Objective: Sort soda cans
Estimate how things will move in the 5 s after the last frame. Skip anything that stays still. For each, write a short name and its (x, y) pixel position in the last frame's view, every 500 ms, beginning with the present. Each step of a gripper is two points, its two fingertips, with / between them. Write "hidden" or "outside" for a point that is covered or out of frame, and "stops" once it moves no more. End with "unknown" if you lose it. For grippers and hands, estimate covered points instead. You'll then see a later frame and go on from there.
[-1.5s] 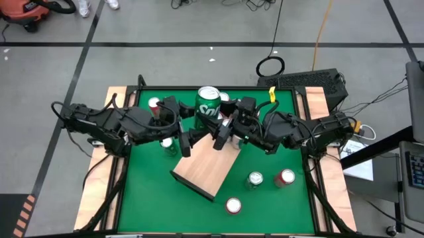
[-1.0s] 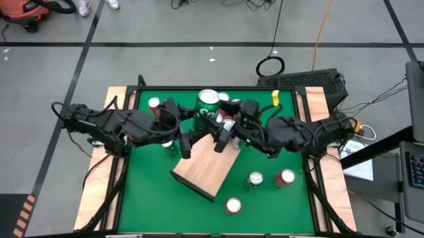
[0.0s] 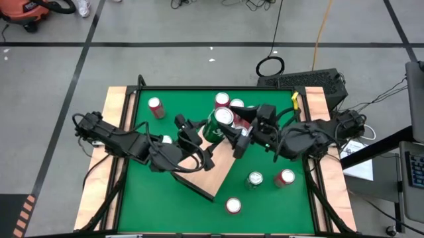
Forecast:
green Sprite can: (218, 125) (219, 124) (221, 124) (223, 126) (231, 141) (224, 158) (221, 165) (218, 163) (216, 161) stops
robot's left gripper: (212, 120)/(223, 135) (215, 120)/(226, 135) (216, 119)/(227, 134) (217, 122)/(229, 140) (200, 130)/(210, 152) (187, 129)/(197, 149) (185, 133)/(194, 154) stops
robot's right gripper: (217, 122)/(230, 108) (218, 122)/(230, 108) (216, 123)/(227, 110) (217, 123)/(227, 111) (224, 140)/(234, 126) (218, 161)/(228, 147) (215, 168)/(224, 154) (213, 163)/(222, 149) stops

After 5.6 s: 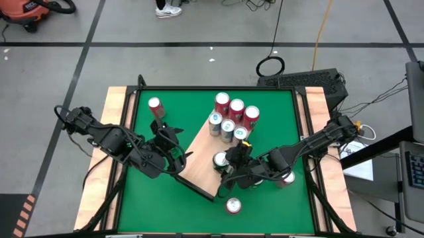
robot's left gripper: (183, 131)/(193, 151) (185, 135)/(193, 156) (205, 162)/(207, 176) (211, 167)/(213, 174) (216, 162)/(218, 168) (204, 161)/(206, 167) (186, 146)/(188, 153) (184, 141)/(186, 148) stops
robot's right gripper: (215, 168)/(224, 153) (221, 161)/(230, 145) (242, 166)/(251, 149) (244, 167)/(254, 151) (244, 166)/(254, 150) (238, 183)/(248, 167) (229, 179)/(238, 165) (230, 170)/(234, 164) (228, 170)/(232, 165) (238, 180)/(241, 175) (259, 188)/(262, 183)

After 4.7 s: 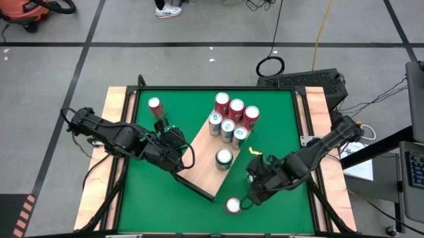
green Sprite can: (254, 181) (254, 181) (254, 181) (254, 181) (254, 181) (254, 181) hidden hidden (249, 196) (239, 181) (230, 167)
robot's left gripper: (184, 140)/(187, 146) (186, 142)/(188, 149) (185, 146)/(188, 153) (188, 147)/(190, 153) (187, 147)/(190, 153) (187, 147)/(190, 153) (187, 147)/(190, 153) (188, 145)/(190, 151) (188, 146)/(190, 152) (193, 157)/(195, 164) (195, 145)/(194, 163)
robot's right gripper: (251, 184)/(254, 179) (259, 189)/(262, 184) (258, 192)/(263, 180) (256, 188)/(262, 172) (253, 191)/(259, 174) (250, 187)/(256, 171) (250, 188)/(255, 173) (252, 195)/(258, 183) (248, 196)/(256, 185) (246, 187)/(250, 178) (232, 162)/(238, 156)

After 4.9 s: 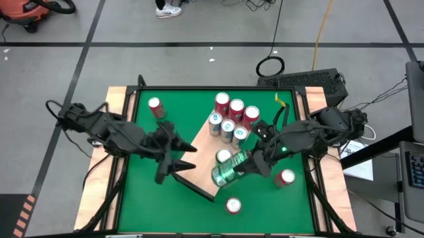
green Sprite can: (231, 169) (224, 156) (217, 143) (210, 130) (209, 130) (213, 134) (223, 128) (222, 125) (221, 122) stops
robot's left gripper: (197, 151)/(197, 165) (201, 133)/(203, 155) (205, 128)/(208, 149) (204, 126)/(208, 143) (203, 128)/(205, 145) (208, 130)/(204, 147) (221, 129)/(214, 144) (219, 124)/(212, 139) stops
robot's right gripper: (235, 169)/(240, 162) (222, 140)/(230, 137) (212, 130)/(221, 127) (211, 125)/(220, 123) (206, 122)/(212, 110) (218, 127)/(219, 108) (218, 128)/(223, 110) (221, 128)/(226, 109) stops

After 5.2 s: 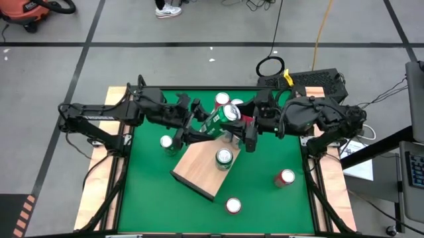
green Sprite can: (220, 121) (212, 128) (203, 141) (202, 147) (204, 150) (206, 151) (206, 151) (203, 152) (206, 152) stops
robot's left gripper: (219, 121)/(213, 137) (198, 112)/(192, 129) (181, 107)/(177, 122) (180, 111)/(177, 126) (180, 112)/(177, 128) (180, 112)/(177, 128) (180, 112)/(177, 128) (180, 112)/(177, 128) (180, 113)/(177, 128) (179, 115)/(178, 130) (180, 138)/(180, 150)
robot's right gripper: (221, 124)/(228, 110) (214, 128)/(221, 114) (197, 144)/(205, 131) (198, 149)/(206, 135) (199, 153)/(206, 139) (201, 154)/(208, 141) (201, 154)/(208, 140) (199, 155)/(206, 142) (201, 156)/(208, 141) (202, 157)/(210, 142) (206, 150)/(217, 137)

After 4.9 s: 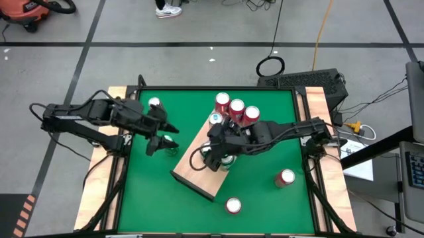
robot's left gripper: (179, 132)/(179, 145) (188, 152)/(187, 158) (194, 150)/(194, 151) (200, 148)/(200, 149) (201, 148)/(201, 148) (203, 148)/(203, 148) (193, 143)/(193, 143) (174, 138)/(174, 138) (170, 138)/(170, 138) stops
robot's right gripper: (205, 152)/(215, 138) (219, 141)/(228, 128) (223, 145)/(232, 130) (224, 145)/(233, 130) (224, 145)/(233, 130) (224, 145)/(233, 130) (231, 156)/(240, 141) (249, 170)/(254, 161) (244, 168)/(245, 167) (241, 165)/(241, 165) (237, 162)/(237, 162)

